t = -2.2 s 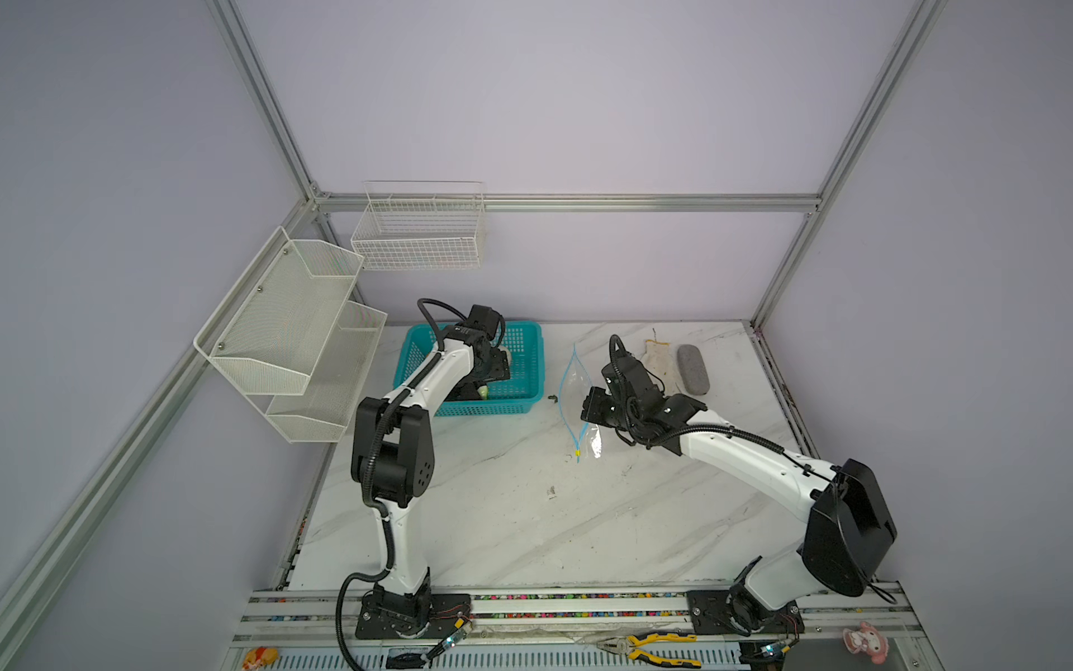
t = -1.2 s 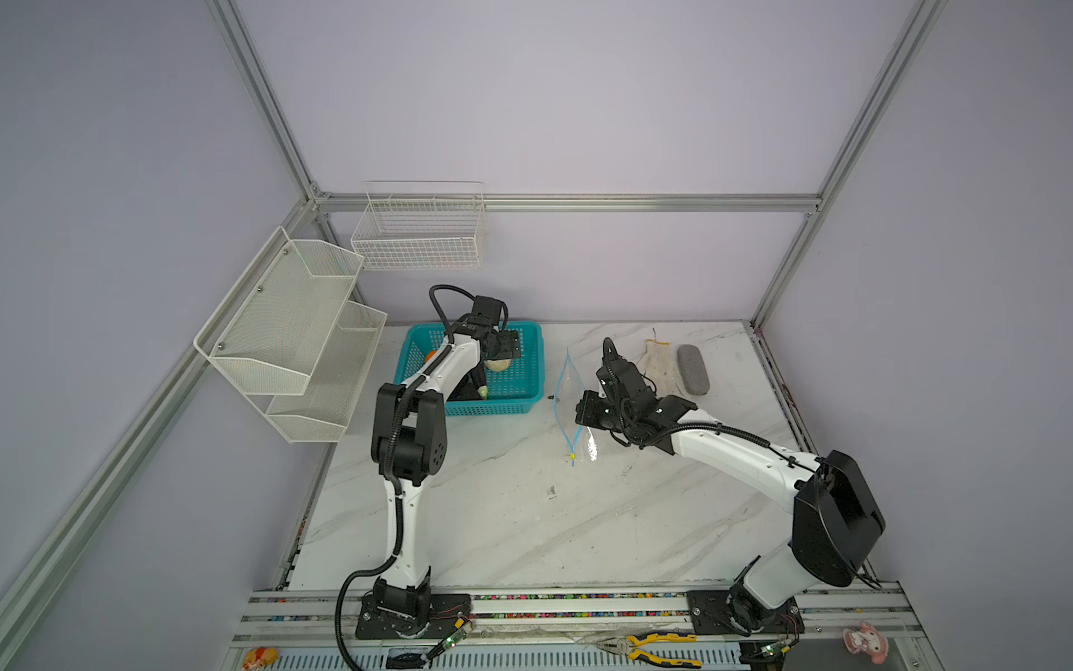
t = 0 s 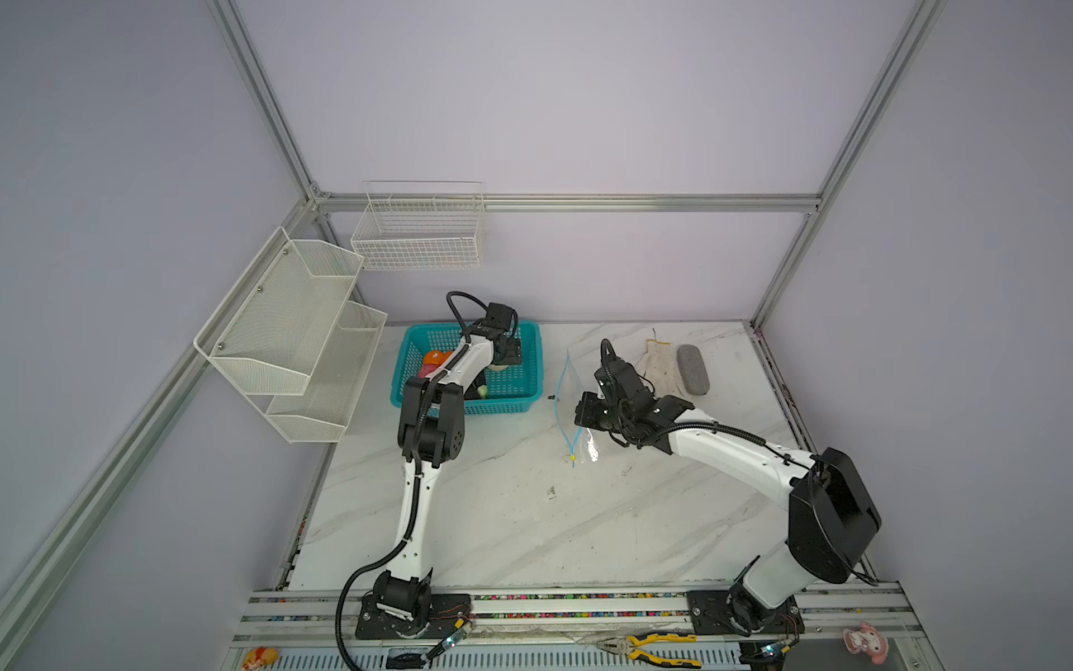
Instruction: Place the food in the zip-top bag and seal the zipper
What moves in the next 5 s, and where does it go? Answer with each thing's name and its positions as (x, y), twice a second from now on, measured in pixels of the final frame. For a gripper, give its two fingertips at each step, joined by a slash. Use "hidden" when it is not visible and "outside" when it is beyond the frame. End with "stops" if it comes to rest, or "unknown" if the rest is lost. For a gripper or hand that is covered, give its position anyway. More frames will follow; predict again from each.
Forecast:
round cream-colored food: (500, 359) (500, 359) (500, 359) (503, 363) (506, 365) (510, 365) (516, 367) (533, 362) (548, 360) (556, 367) (559, 372)
left gripper: (491, 362)/(518, 361) (491, 362)/(518, 361) (491, 362)/(518, 361) (494, 366)/(520, 364) (498, 368)/(521, 364) (502, 369)/(523, 363) (512, 372)/(529, 361) (531, 371)/(546, 353) (548, 371)/(562, 350) (553, 380)/(569, 360) (555, 384)/(572, 364)
right gripper: (575, 419)/(578, 423) (575, 419)/(578, 423) (575, 419)/(578, 423) (574, 418)/(577, 422) (573, 418)/(577, 421) (573, 418)/(576, 422) (570, 419)/(574, 423) (566, 413)/(570, 416) (564, 407)/(567, 410) stops

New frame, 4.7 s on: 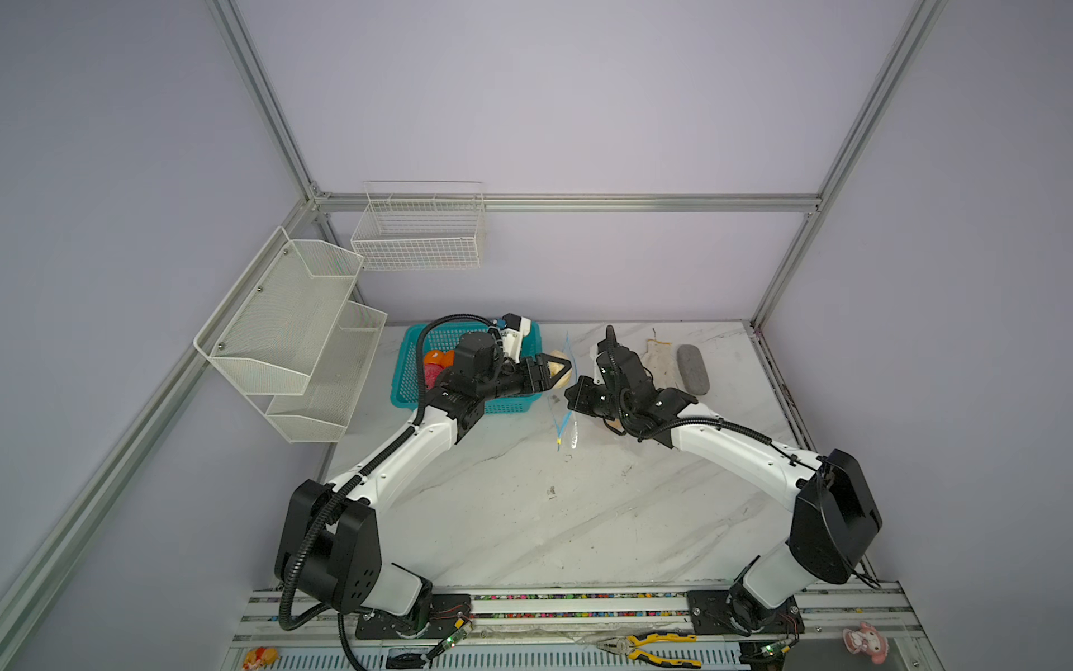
round cream-colored food: (558, 369) (560, 374) (558, 379) (558, 388) (558, 396) (554, 401) (553, 402) stops
left gripper: (555, 382)/(572, 362) (555, 386)/(572, 366) (554, 391)/(571, 369) (555, 400)/(571, 379) (553, 408)/(568, 388) (552, 412)/(565, 394) (554, 415)/(566, 397) (557, 417)/(567, 399) (556, 417)/(566, 398) (554, 413)/(564, 396) (552, 408)/(562, 393)

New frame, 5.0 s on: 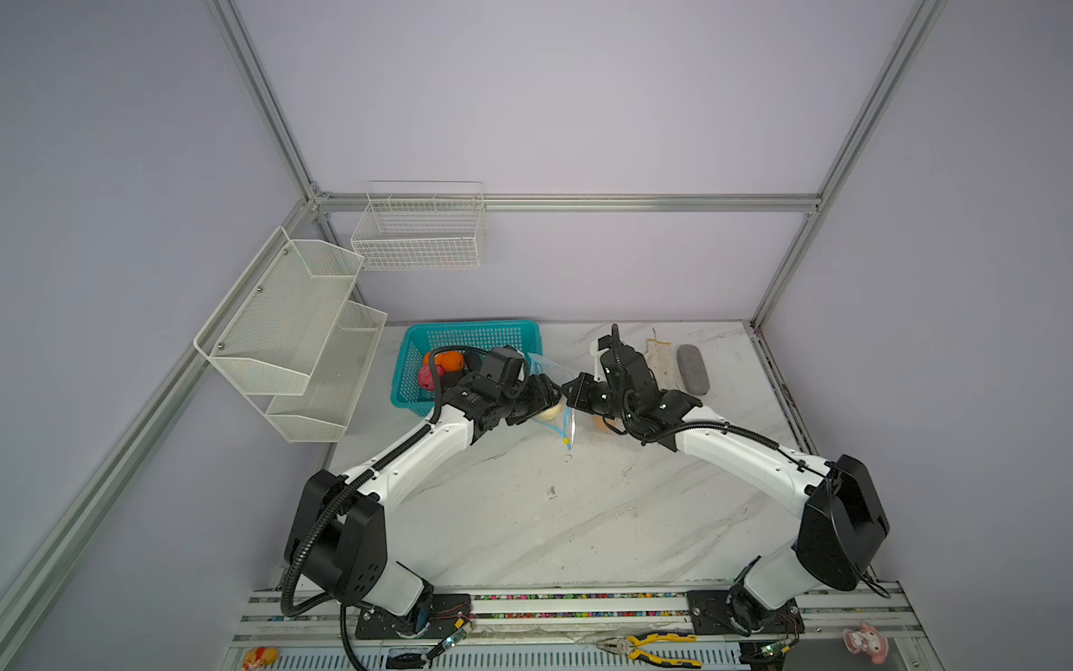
round cream-colored food: (548, 409) (548, 408) (547, 404) (548, 408) (545, 404) (550, 404) (587, 425) stops
left gripper: (552, 408)/(562, 393) (550, 404)/(562, 389) (547, 401)/(560, 388) (548, 404)/(562, 391) (547, 401)/(562, 391) (548, 392)/(559, 375) (551, 380)/(559, 361) (511, 361)/(521, 349) (485, 361)/(506, 354) (474, 364)/(496, 358) (471, 369)/(490, 365)

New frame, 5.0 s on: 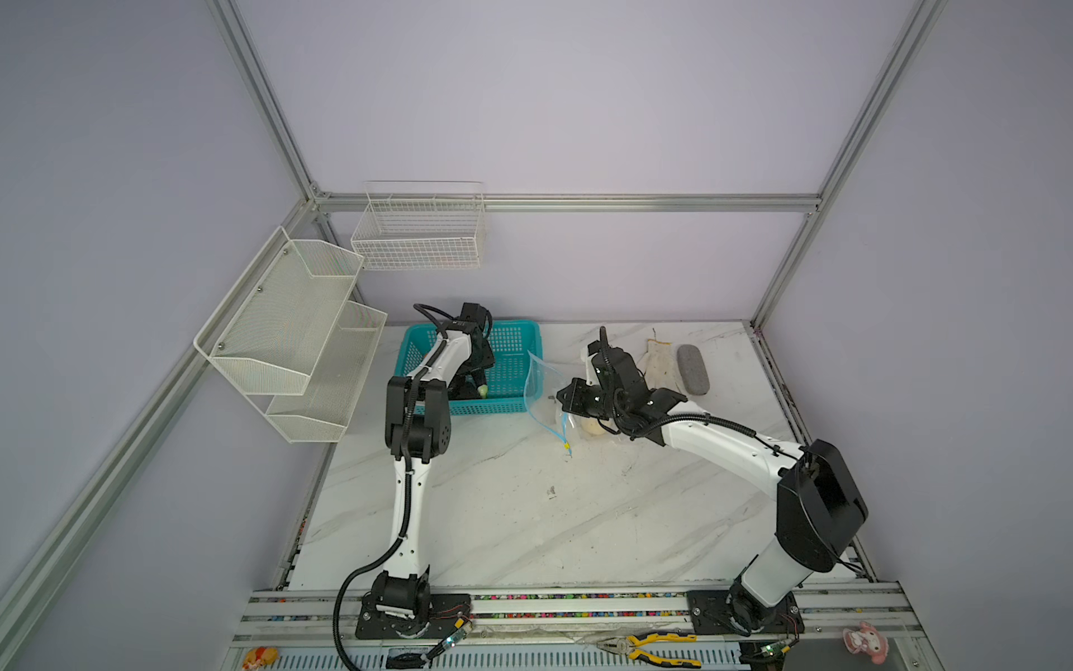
dark eggplant with green stem: (478, 374) (482, 367) (490, 354) (498, 369) (528, 374) (538, 357) (548, 359) (552, 369) (553, 374) (552, 381) (552, 391)
left gripper: (471, 369)/(490, 366) (474, 362)/(492, 359) (481, 349)/(498, 344) (490, 359)/(506, 354) (520, 364)/(538, 357) (532, 358)/(549, 349) (543, 366)/(558, 356) (548, 374)/(563, 367) (551, 379)/(566, 373) (547, 383)/(563, 378) (544, 388)/(559, 383)
right gripper: (557, 396)/(560, 399) (557, 396)/(560, 399) (558, 394)/(562, 398) (560, 391)/(563, 394) (560, 386)/(563, 389) (558, 378)/(562, 381) (562, 374)/(565, 377) stops

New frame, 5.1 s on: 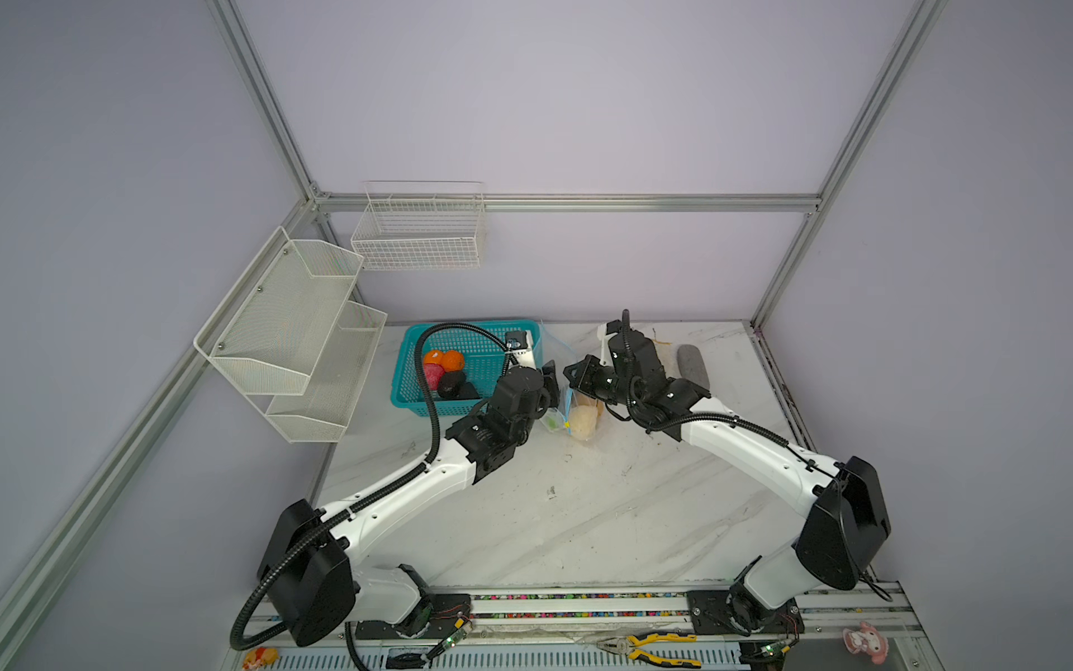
clear zip-top bag: (578, 391) (572, 389) (572, 389) (578, 391) (598, 397) (619, 404) (624, 399) (614, 400) (605, 402) stops
round cream-colored food: (582, 424) (572, 427) (575, 426) (584, 429) (606, 441) (627, 453) (625, 436) stops
dark eggplant with green stem: (552, 394) (554, 404) (555, 403) (561, 404) (580, 411) (600, 418) (602, 414) (597, 418) (591, 420) stops
orange-brown food: (587, 406) (580, 406) (582, 404) (590, 405) (613, 416) (635, 428) (635, 424) (631, 423) stops
left gripper: (543, 389)/(558, 384) (536, 392)/(544, 369) (541, 386)/(550, 365) (544, 393)/(549, 375) (565, 397)/(572, 380) (587, 401)/(595, 384) (588, 404)/(597, 391) (565, 407)/(573, 390) (518, 381)/(530, 369) (480, 371)/(498, 364) (470, 379)/(491, 373)
right gripper: (563, 371)/(567, 374) (567, 366)/(570, 369) (567, 366)/(570, 369) (571, 366)/(575, 370) (594, 368)/(597, 372) (617, 371)/(620, 374) (612, 399)/(615, 403) (594, 399)/(597, 403) (581, 399)/(584, 403) (572, 400)/(575, 404) (568, 400)/(572, 403)

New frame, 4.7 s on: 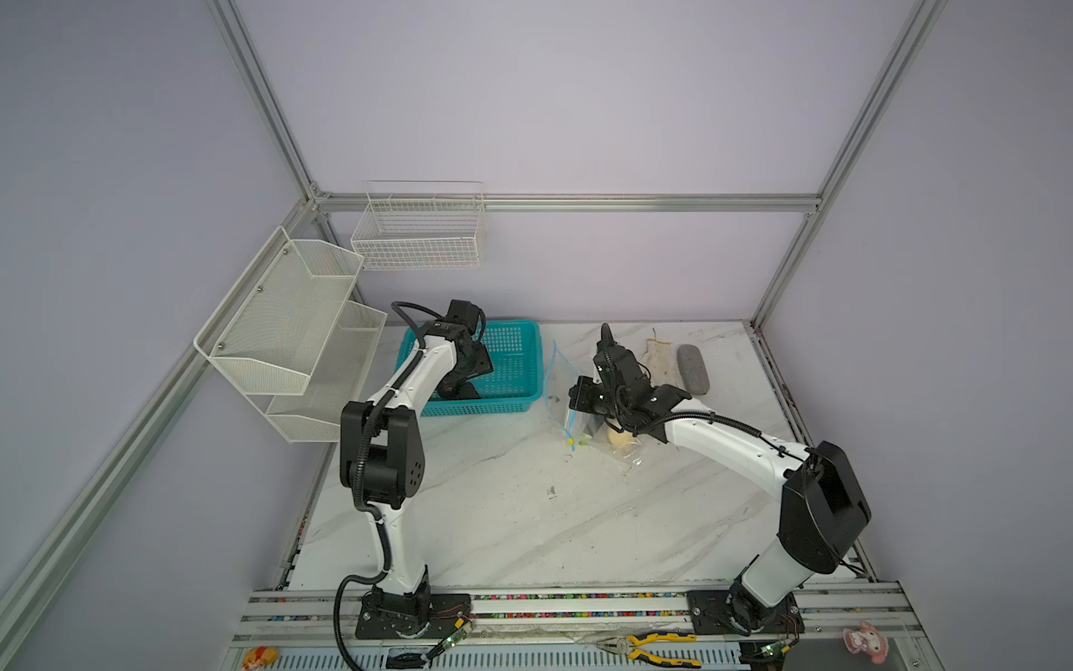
black lumpy food: (468, 391) (471, 391) (474, 391) (480, 391) (494, 392) stops
left gripper: (471, 376)/(491, 369) (470, 381)/(491, 375) (469, 386)/(490, 381) (472, 389)/(493, 383) (484, 389)/(508, 384) (487, 387)/(512, 383) (488, 384)/(515, 381) (489, 380)/(516, 378) (488, 381)/(516, 380) (486, 389)/(514, 386) (486, 391)/(512, 388)

